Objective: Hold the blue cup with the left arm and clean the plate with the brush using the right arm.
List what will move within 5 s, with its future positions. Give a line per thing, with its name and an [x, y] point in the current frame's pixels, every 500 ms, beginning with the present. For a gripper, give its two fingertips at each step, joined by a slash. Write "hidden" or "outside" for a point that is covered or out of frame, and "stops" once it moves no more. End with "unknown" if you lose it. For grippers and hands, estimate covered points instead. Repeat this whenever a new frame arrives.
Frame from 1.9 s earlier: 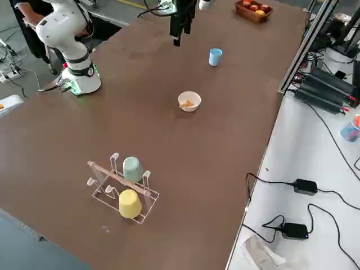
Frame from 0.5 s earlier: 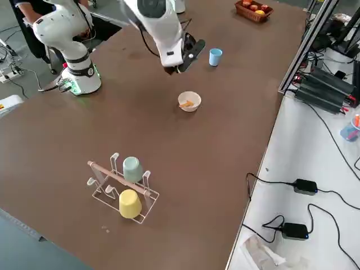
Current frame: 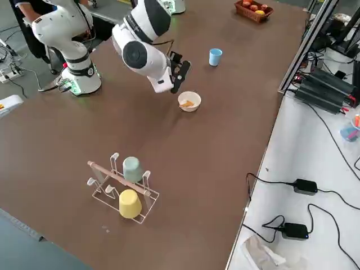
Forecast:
left gripper: [166, 90]/[170, 79] [168, 99]/[170, 87] [170, 108]/[171, 96] [173, 111]/[173, 99] [177, 111]/[176, 99] [180, 110]/[179, 98] [180, 108]/[179, 101] [181, 107]/[180, 103] stops
right gripper: outside outside [233, 27]/[245, 35] [230, 31]/[242, 39] [224, 37]/[236, 45] [219, 44]/[231, 51] [214, 48]/[227, 55] [209, 53]/[222, 60] stops

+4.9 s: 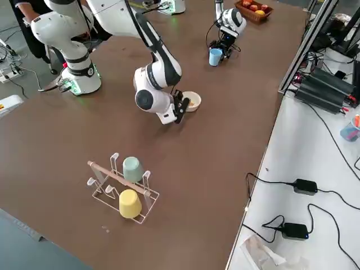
orange brush: [187, 104] [187, 104] hidden hidden hidden hidden hidden [216, 44] [218, 44] stops
left gripper: [182, 107]/[181, 104] [182, 106]/[181, 103] [186, 102]/[185, 100] [190, 98]/[190, 96] [195, 94]/[195, 91] [201, 78]/[202, 76] [208, 60]/[209, 57] [214, 41]/[216, 39] [217, 37]/[219, 36] stops

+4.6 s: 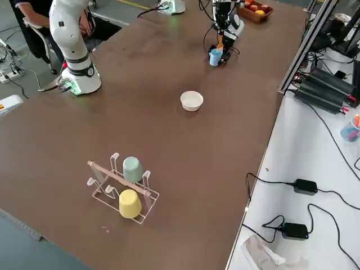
orange brush: [220, 44] [220, 45] [220, 45] [219, 46] [219, 48] [218, 50] [217, 51] [218, 51] [218, 51] [218, 52] [219, 54]
left gripper: [219, 37]/[222, 36] [219, 38]/[222, 37] [219, 39]/[222, 38] [219, 39]/[222, 38] [218, 42]/[221, 40] [218, 44]/[220, 43] [217, 45]/[220, 44] [217, 45]/[220, 44] [217, 45]/[220, 44] [218, 46]/[220, 44] [218, 49]/[221, 48]

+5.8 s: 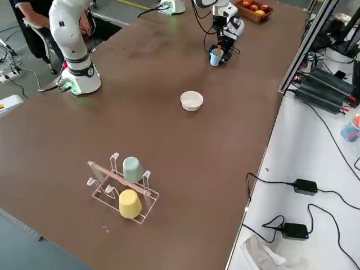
left gripper: [218, 46]/[221, 45] [217, 49]/[220, 48] [218, 49]/[221, 48] [221, 49]/[224, 47] [223, 48]/[226, 47] [212, 63]/[214, 61] [200, 78]/[202, 76] [189, 93]/[190, 91] [187, 97]/[187, 95] [184, 101]/[184, 99] [183, 104]/[183, 100]

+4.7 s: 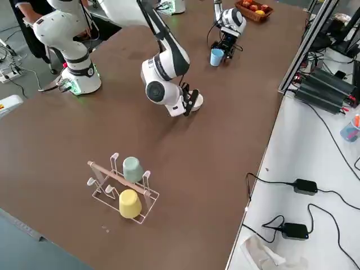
left gripper: [183, 103]/[183, 100] [183, 105]/[183, 101] [180, 112]/[182, 103] [177, 118]/[181, 106] [180, 116]/[185, 102] [191, 101]/[197, 87] [202, 85]/[210, 72] [207, 74]/[215, 61] [202, 68]/[211, 55] [197, 57]/[207, 44] [193, 52]/[204, 40]
right gripper: [211, 53]/[224, 60] [210, 53]/[224, 61] [211, 52]/[225, 60] [212, 51]/[226, 59] [216, 46]/[229, 54] [223, 35]/[237, 43] [231, 25]/[245, 33] [235, 19]/[249, 26] outside outside outside

